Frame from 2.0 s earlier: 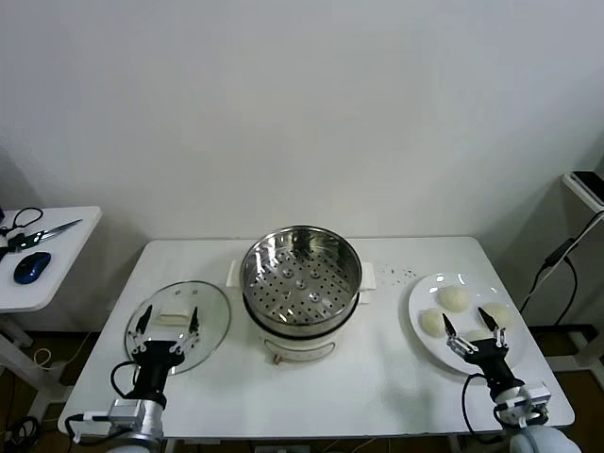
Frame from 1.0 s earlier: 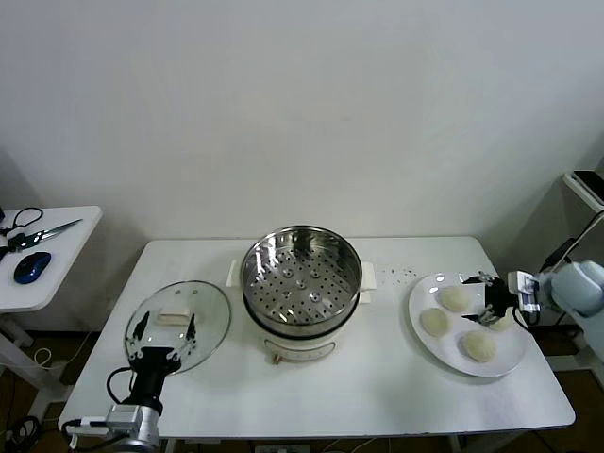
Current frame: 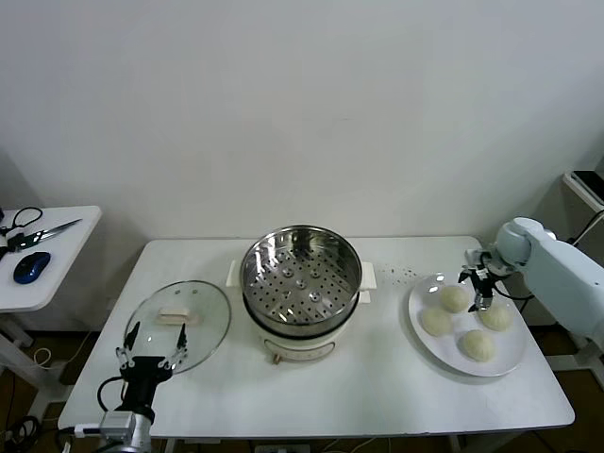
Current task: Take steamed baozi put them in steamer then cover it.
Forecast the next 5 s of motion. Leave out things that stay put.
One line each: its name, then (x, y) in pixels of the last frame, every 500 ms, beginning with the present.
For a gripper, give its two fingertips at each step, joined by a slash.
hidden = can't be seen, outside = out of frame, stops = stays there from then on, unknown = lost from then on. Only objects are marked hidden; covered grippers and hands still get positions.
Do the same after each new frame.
white steamed baozi: (454, 298) (452, 298) (446, 281) (428, 251) (368, 224) (315, 236) (303, 253) stops
robot's left gripper: (137, 324)/(181, 325) (137, 327)/(181, 328) (134, 331)/(178, 332) (135, 334)/(179, 336) (137, 338)/(181, 339) (136, 338)/(180, 340) (137, 337)/(181, 340) (137, 339)/(181, 341) (141, 336)/(185, 338) (144, 335)/(187, 338) (143, 340)/(186, 343)
robot's right gripper: (460, 282)/(469, 311) (451, 285)/(459, 312) (451, 284)/(458, 307) (423, 233)/(437, 255) (350, 215)/(375, 230) (296, 232)/(324, 236) (290, 251)/(317, 252) (286, 252)/(319, 253) (317, 220)/(350, 232) (407, 241)/(423, 272) (439, 292)/(449, 323)

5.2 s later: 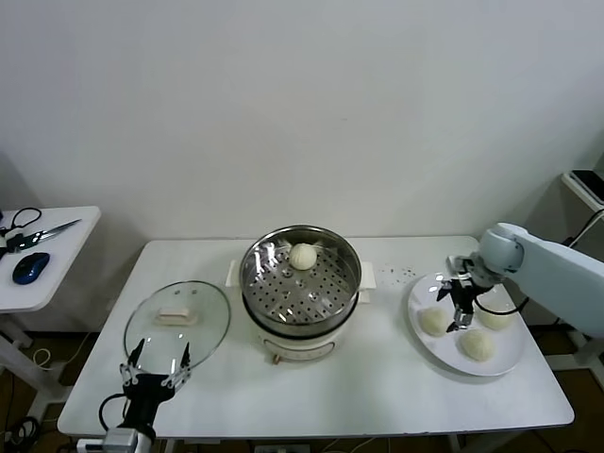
white steamed baozi: (435, 322) (435, 322) (434, 305) (410, 255) (348, 225) (289, 249) (277, 278) stops
robot's left gripper: (142, 341)/(185, 344) (142, 343)/(185, 345) (141, 344)/(184, 347) (148, 340)/(191, 343) (155, 341)/(197, 346) (153, 343)/(195, 348) (151, 343)/(194, 348) (151, 343)/(194, 348) (153, 343)/(195, 349) (153, 347)/(196, 353) (153, 355)/(195, 360)
robot's right gripper: (439, 301)/(448, 332) (433, 308)/(439, 335) (435, 303)/(441, 327) (414, 235)/(418, 259) (336, 205)/(340, 230) (285, 240)/(290, 265) (275, 269)/(282, 294) (278, 263)/(286, 292) (344, 238)/(356, 269) (431, 278)/(444, 311) (467, 319)/(480, 354)

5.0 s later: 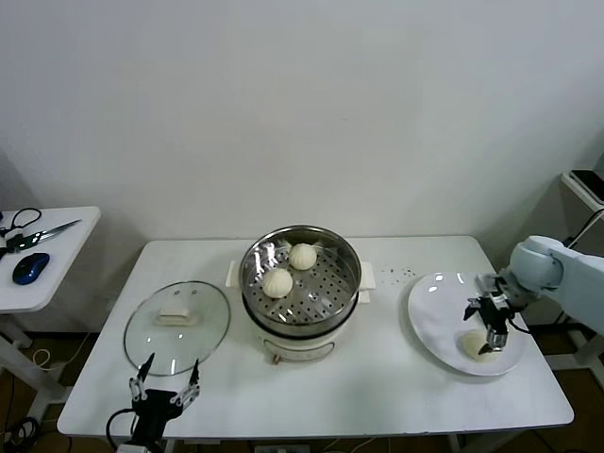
white steamed baozi: (478, 345) (478, 345) (473, 335) (439, 298) (370, 239) (317, 277) (312, 290) (306, 304) stops
robot's left gripper: (153, 355)/(195, 360) (153, 357)/(195, 362) (153, 358)/(195, 363) (153, 357)/(196, 362) (153, 358)/(196, 362) (148, 363)/(191, 366) (146, 365)/(189, 368) (146, 365)/(189, 368) (145, 359)/(189, 362) stops
robot's right gripper: (467, 319)/(480, 354) (474, 327)/(487, 360) (473, 331)/(484, 357) (439, 276)/(457, 299) (356, 232)/(383, 245) (303, 273)/(333, 276) (291, 305)/(323, 305) (287, 294)/(325, 295) (332, 231)/(362, 251) (436, 247)/(451, 278) (489, 286)/(501, 318)

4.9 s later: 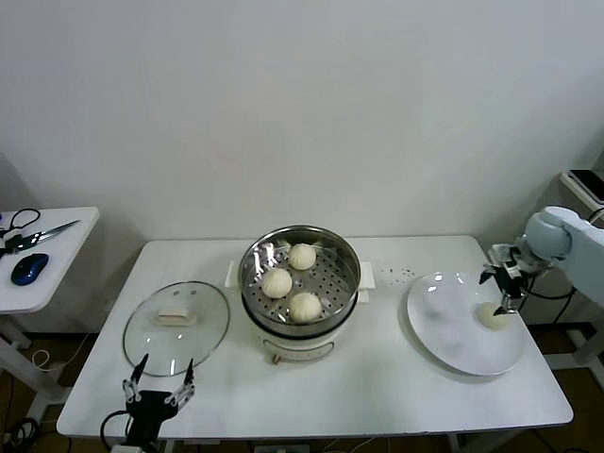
white steamed baozi: (494, 315) (494, 315) (494, 315) (485, 304) (460, 254) (415, 259) (371, 265) (327, 270) (329, 277) stops
robot's left gripper: (146, 356)/(189, 360) (145, 360)/(188, 363) (144, 362)/(187, 366) (143, 364)/(187, 367) (151, 358)/(194, 362) (161, 356)/(204, 361) (157, 356)/(200, 360) (152, 357)/(195, 361) (152, 357)/(195, 361) (151, 354)/(194, 358) (140, 344)/(184, 348)
robot's right gripper: (483, 282)/(495, 314) (494, 294)/(506, 325) (490, 300)/(502, 330) (488, 302)/(497, 327) (455, 245)/(462, 269) (376, 213)/(383, 237) (332, 235)/(338, 260) (325, 258)/(332, 282) (327, 258)/(335, 287) (329, 234)/(336, 265) (340, 198)/(333, 231)

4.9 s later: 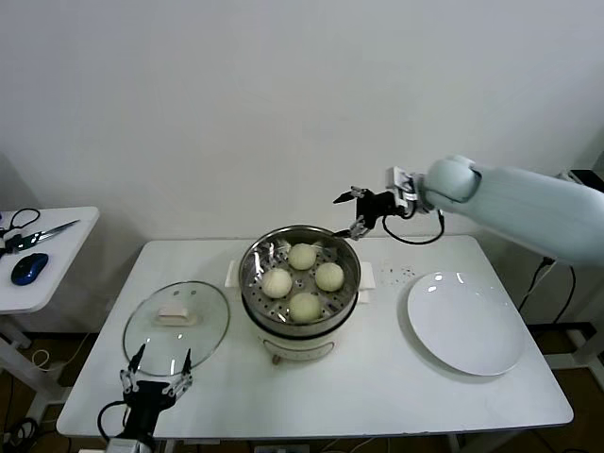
glass lid with white handle: (177, 327) (177, 327) (177, 327) (177, 327) (177, 327) (177, 327) (176, 327) (162, 324) (142, 317) (133, 290) (218, 267)
robot's left gripper: (143, 346)/(187, 350) (125, 328)/(171, 334) (122, 306)/(154, 328) (158, 307)/(167, 332) (170, 299)/(175, 323) (168, 286)/(173, 308) (172, 290)/(175, 302) (167, 294)/(167, 297) (143, 282)/(144, 284) (130, 251)/(131, 253) (209, 228)/(210, 231)
robot's right gripper: (336, 202)/(333, 235) (366, 193)/(345, 220) (419, 215)/(390, 231) (450, 260)/(417, 270) (460, 272)/(427, 282) (459, 281)/(426, 291) (458, 282)/(426, 293) (458, 280)/(425, 292) (458, 277)/(426, 288) stops

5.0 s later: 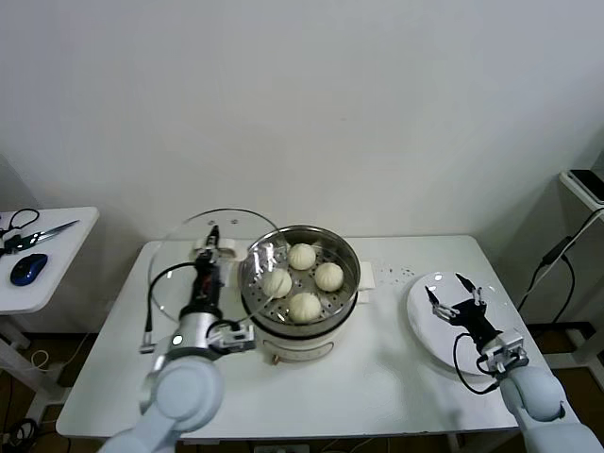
glass lid with white handle: (218, 267) (282, 267) (307, 272) (298, 274) stops
robot's left gripper: (209, 228)/(210, 231) (279, 226)/(279, 229) (302, 231)/(302, 234) (296, 232)/(296, 235) (298, 236)/(298, 239) (299, 237)/(299, 240) (298, 238)/(298, 241) (290, 235)/(292, 253) (263, 240)/(274, 269) (161, 259)/(197, 278) (119, 304)/(164, 306)
robot's right gripper: (457, 275)/(425, 287) (468, 280)/(436, 291) (471, 282)/(439, 292) (471, 281)/(439, 291) (472, 280)/(440, 291) (472, 281)/(440, 292) (471, 281)/(439, 292) (475, 280)/(442, 291) (476, 281)/(443, 291) (472, 285)/(439, 294) (461, 288)/(429, 296)

